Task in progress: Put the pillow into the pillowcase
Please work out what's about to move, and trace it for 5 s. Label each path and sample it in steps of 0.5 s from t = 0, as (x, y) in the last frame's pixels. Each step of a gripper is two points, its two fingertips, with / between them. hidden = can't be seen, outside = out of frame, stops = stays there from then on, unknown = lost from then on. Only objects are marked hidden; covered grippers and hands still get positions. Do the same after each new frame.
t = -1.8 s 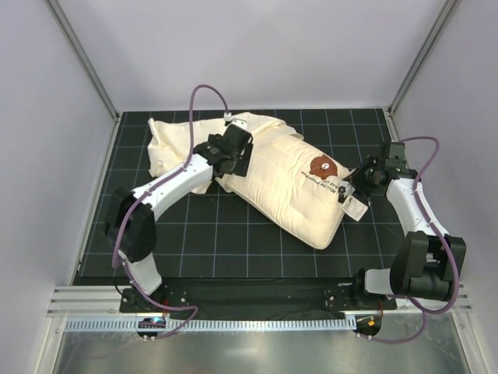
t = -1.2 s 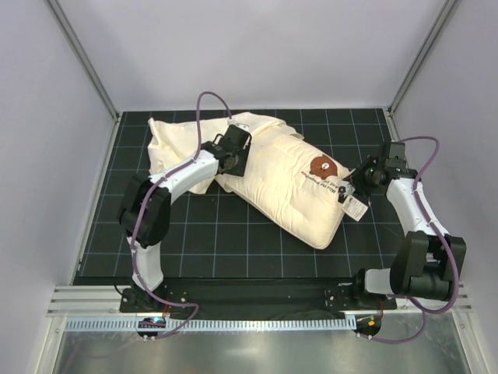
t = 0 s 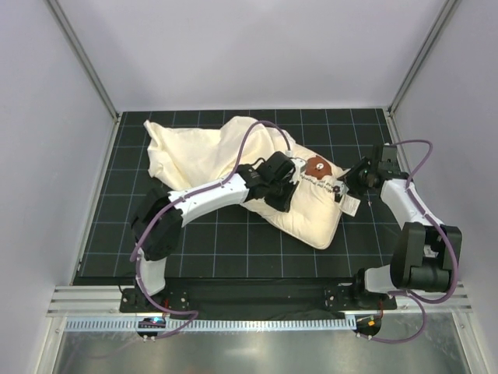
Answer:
cream pillow with bear print: (286, 187) (286, 199) (286, 200) (285, 201) (285, 201) (285, 201) (285, 201) (278, 209) (288, 220) (284, 235) (283, 234)
cream pillowcase: (214, 158) (218, 180) (219, 183) (219, 185) (218, 185) (217, 185) (218, 185) (237, 199) (225, 221) (222, 222) (220, 222)
robot's left gripper: (290, 210)/(290, 210) (294, 225)/(295, 225) (261, 182)/(280, 192) (265, 172)/(281, 180) (276, 169)/(295, 177) (266, 163)/(277, 167) (277, 169)/(277, 169) (325, 185)/(325, 185) (293, 174)/(293, 174) (286, 169)/(286, 169) (281, 171)/(281, 171)
robot's right gripper: (336, 182)/(339, 185) (334, 180)/(337, 183) (335, 180)/(338, 183) (335, 183)/(338, 186) (333, 183)/(336, 186) (333, 183)/(336, 186) (332, 182)/(335, 186) (317, 178)/(320, 180) (321, 174)/(339, 184) (327, 200)/(344, 214) (329, 201)/(346, 217)

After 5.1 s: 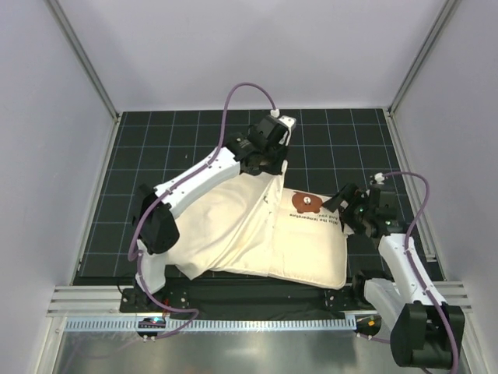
cream pillow with bear print: (283, 234) (236, 211) (246, 183) (247, 185) (247, 184) (246, 181) (244, 179) (240, 175) (249, 164) (267, 149) (274, 153)
cream pillowcase: (220, 222) (199, 194) (218, 143) (221, 145) (223, 143) (222, 138) (220, 136) (223, 134) (238, 138) (260, 145) (259, 141)
robot's left gripper: (279, 170)/(279, 170) (276, 161)/(276, 161) (267, 161)/(267, 161) (272, 165)/(276, 166) (240, 180)/(263, 190) (228, 176)/(249, 189) (234, 168)/(235, 168) (247, 168)/(247, 168) (263, 136)/(263, 136) (296, 126)/(296, 126) (314, 104)/(314, 104)
robot's right gripper: (323, 205)/(341, 220) (288, 202)/(292, 205) (280, 180)/(303, 192) (290, 201)/(313, 214) (270, 209)/(289, 222) (262, 204)/(281, 218) (262, 203)/(280, 216) (260, 202)/(266, 206) (267, 172)/(268, 172) (299, 138)/(301, 138) (307, 142)/(309, 143)

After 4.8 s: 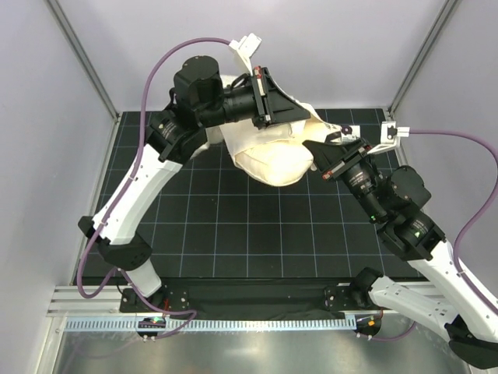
cream pillow with bear print: (267, 147) (283, 161) (295, 170) (296, 168) (292, 165) (292, 165) (294, 165) (306, 141) (292, 152) (270, 170) (242, 190)
cream pillowcase: (253, 131) (267, 155) (281, 165) (277, 158) (273, 156) (273, 155) (273, 151) (272, 154) (264, 168) (237, 170) (187, 175)
robot's left gripper: (311, 115)/(311, 115) (314, 113)/(315, 111) (287, 126)/(303, 124) (231, 204)/(250, 202) (251, 216)/(272, 213) (271, 205)/(293, 199) (283, 189)/(283, 189) (305, 145)/(305, 145) (294, 164)/(294, 164) (262, 181)/(262, 181) (253, 223)/(253, 223)
robot's right gripper: (304, 140)/(306, 141) (321, 149)/(323, 149) (322, 155)/(324, 156) (320, 152)/(322, 154) (315, 150)/(317, 151) (314, 151)/(316, 152) (316, 155)/(318, 156) (339, 129)/(340, 130) (317, 143)/(318, 145) (305, 160)/(306, 161) (278, 203)/(282, 203)

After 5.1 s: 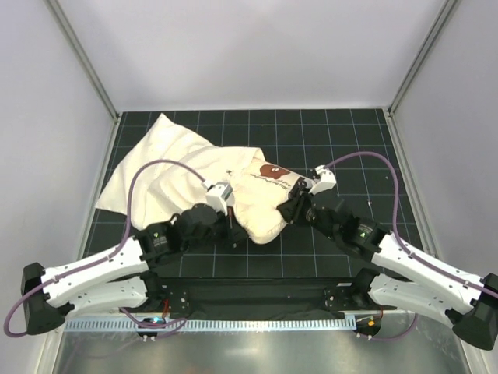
cream pillow with bear print: (237, 193) (234, 199) (234, 199) (234, 199) (239, 193) (280, 172) (283, 137) (287, 131) (287, 125) (267, 170) (359, 140)
cream pillowcase: (179, 176) (176, 171) (176, 171) (174, 170) (172, 168) (223, 149) (271, 138) (287, 128) (283, 104) (273, 141) (364, 118)
robot's left gripper: (247, 231)/(247, 231) (231, 244)/(231, 244) (231, 242)/(231, 242) (228, 239)/(228, 239) (230, 233)/(230, 233) (250, 152)/(250, 152) (202, 57)/(202, 57) (209, 52)/(209, 52) outside outside (298, 24)/(298, 24)
robot's right gripper: (278, 207)/(286, 207) (281, 208)/(304, 207) (256, 186)/(280, 190) (237, 161)/(256, 171) (250, 157)/(251, 158) (287, 145)/(288, 145) (336, 75)/(337, 75) (352, 53)/(353, 54) (423, 10)/(424, 10) (398, 36)/(398, 36) (467, 2)/(468, 3)

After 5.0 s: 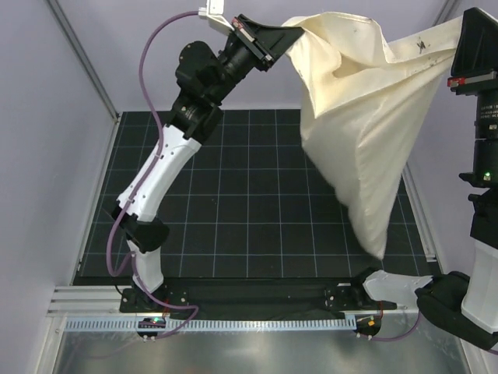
cream pillow with bear print: (362, 139) (350, 170) (331, 175) (317, 175) (313, 176) (313, 178) stops
cream pillowcase: (367, 117) (343, 168) (319, 174) (302, 174) (296, 177) (294, 182) (290, 187) stops
robot's left gripper: (299, 27)/(299, 27) (251, 138)/(251, 138) (213, 158)/(213, 158) (191, 149)/(197, 139) (162, 140)/(173, 118) (162, 154)/(174, 133) (181, 173)/(195, 155) (178, 186)/(192, 169) (185, 170)/(185, 170) (167, 149)/(176, 135) (158, 177)/(176, 162)
robot's right gripper: (465, 5)/(466, 5) (290, 144)/(290, 144) (230, 193)/(231, 192) (205, 213)/(214, 205) (204, 217)/(218, 199) (181, 250)/(190, 234) (180, 236)/(194, 226) (197, 226)/(217, 219) (242, 201)/(266, 199) (306, 189)/(334, 195) (347, 192)/(371, 197)

